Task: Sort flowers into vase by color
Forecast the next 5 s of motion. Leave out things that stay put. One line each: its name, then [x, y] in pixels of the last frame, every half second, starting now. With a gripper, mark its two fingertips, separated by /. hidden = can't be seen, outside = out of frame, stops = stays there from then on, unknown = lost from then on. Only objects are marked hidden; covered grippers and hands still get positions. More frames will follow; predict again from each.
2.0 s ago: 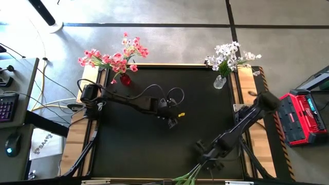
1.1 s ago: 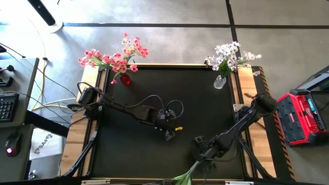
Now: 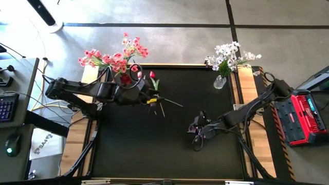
purple glass vase: [195, 131] [192, 130] [188, 129] [184, 128] [184, 129] stops
red tulip: [157, 97] [157, 97] [157, 97] [157, 97] [157, 97] [157, 97] [157, 97] [162, 94] [167, 90] [170, 85] [171, 78]
red tulip: [157, 93] [157, 93] [157, 93] [157, 93] [157, 93] [157, 93] [157, 93] [161, 92] [167, 92] [170, 92] [171, 93]
left gripper: [164, 98]/[163, 100] [159, 99]/[158, 101] [156, 100]/[155, 102] [156, 103]/[155, 105] [155, 108]/[153, 110] [146, 117]/[144, 119] [145, 117]/[142, 119] [147, 115]/[145, 117] [149, 113]/[147, 115] [157, 100]/[156, 104] [167, 79]/[169, 87]
right gripper: [190, 132]/[192, 126] [188, 130]/[190, 124] [186, 129]/[188, 122] [182, 124]/[182, 116] [173, 115]/[173, 106] [163, 108]/[157, 102] [163, 104]/[157, 99] [169, 100]/[165, 96] [175, 96]/[175, 94] [178, 91]/[179, 89] [178, 85]/[179, 83]

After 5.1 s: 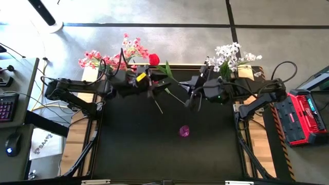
red tulip: [171, 77] [167, 80] [174, 91] [181, 102] [184, 107] [183, 106] [182, 112] [181, 119] stops
left gripper: [169, 75]/[171, 84] [173, 80]/[173, 86] [177, 91]/[177, 96] [182, 103]/[181, 106] [184, 109]/[183, 111] [184, 109]/[183, 111] [184, 110]/[182, 115] [185, 111]/[182, 120] [176, 99]/[174, 111] [164, 98]/[165, 109] [156, 100]/[157, 109]
right gripper: [178, 84]/[179, 82] [175, 89]/[176, 87] [186, 92]/[188, 89] [196, 95]/[199, 91] [203, 95]/[207, 91] [204, 93]/[208, 89] [203, 95]/[206, 88] [201, 97]/[204, 88] [197, 94]/[191, 83] [184, 88]/[176, 80] [175, 90]/[169, 84]

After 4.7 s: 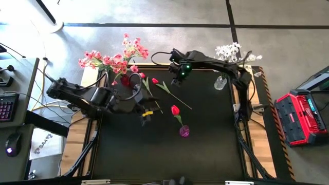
red tulip: [171, 93] [171, 93] [171, 93] [172, 93] [174, 85] [180, 76] [183, 76] [182, 84] [183, 85] [181, 97] [184, 109]
left gripper: [159, 99]/[161, 109] [154, 101]/[153, 109] [153, 101]/[152, 109] [153, 101]/[152, 109] [153, 101]/[152, 109] [157, 96]/[157, 105] [169, 81]/[170, 90] [180, 80]/[182, 91] [182, 83]/[182, 87] [181, 95]/[180, 97] [186, 107]/[185, 109]
right gripper: [178, 86]/[170, 80] [172, 93]/[168, 86] [169, 95]/[170, 90] [169, 93]/[171, 90] [172, 86]/[174, 84] [180, 78]/[181, 76] [183, 79]/[184, 77] [184, 87]/[184, 85] [184, 88]/[185, 86] [197, 89]/[201, 85] [201, 89]/[206, 84]

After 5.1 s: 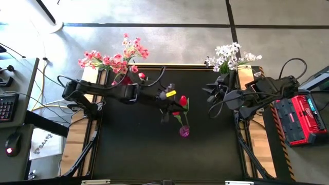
left gripper: [187, 109]/[186, 111] [186, 110]/[185, 112] [186, 110]/[185, 112] [186, 112]/[185, 114] [185, 106]/[185, 114] [181, 91]/[181, 100] [171, 93]/[167, 100] [160, 94]/[154, 99] [152, 92]/[143, 97] [148, 88]/[142, 93] [148, 87]/[144, 90]
right gripper: [202, 89]/[206, 84] [202, 89]/[206, 84] [202, 88]/[207, 84] [203, 88]/[207, 83] [203, 87]/[207, 82] [202, 85]/[207, 81] [205, 89]/[210, 85] [207, 92]/[212, 88] [210, 94]/[215, 89] [213, 90]/[217, 85] [219, 86]/[222, 80]

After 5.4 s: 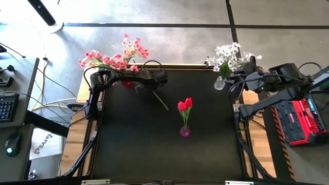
pinkish-red tulip: [152, 90] [159, 89] [179, 75] [181, 76] [183, 78] [193, 73] [201, 77] [200, 96] [199, 115] [195, 122] [190, 122]
left gripper: [149, 86]/[147, 88] [160, 84]/[158, 85] [181, 75]/[181, 77] [182, 77]/[182, 79] [183, 79]/[183, 81] [183, 77]/[183, 80] [182, 78]/[182, 81] [179, 86]/[178, 90] [176, 95]/[174, 98] [176, 104]/[174, 108] [179, 115]/[177, 118]
right gripper: [224, 82]/[228, 77] [224, 80]/[228, 75] [201, 85]/[205, 81] [188, 83]/[193, 76] [182, 80]/[186, 74] [192, 73]/[194, 70] [198, 76]/[200, 74] [198, 96]/[200, 93] [199, 116]/[201, 113] [195, 123]/[199, 118] [189, 121]/[194, 114]

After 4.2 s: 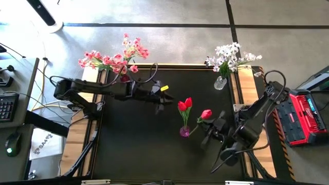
pinkish-red tulip: [198, 123] [193, 122] [188, 122] [185, 120] stops
left gripper: [174, 98]/[173, 102] [177, 108]/[176, 112] [180, 119]/[178, 122] [180, 122]/[178, 125] [163, 105]/[162, 108] [148, 100]/[148, 102] [140, 107]/[139, 109] [142, 109]/[141, 111] [142, 107]/[142, 109] [142, 107]/[141, 109] [139, 106]/[138, 108]
right gripper: [199, 124]/[201, 121] [193, 122]/[197, 117] [187, 120]/[193, 113] [191, 116]/[196, 106] [207, 101]/[210, 95] [211, 98]/[212, 96] [205, 106]/[206, 103] [200, 110]/[201, 108] [211, 100]/[212, 98] stops

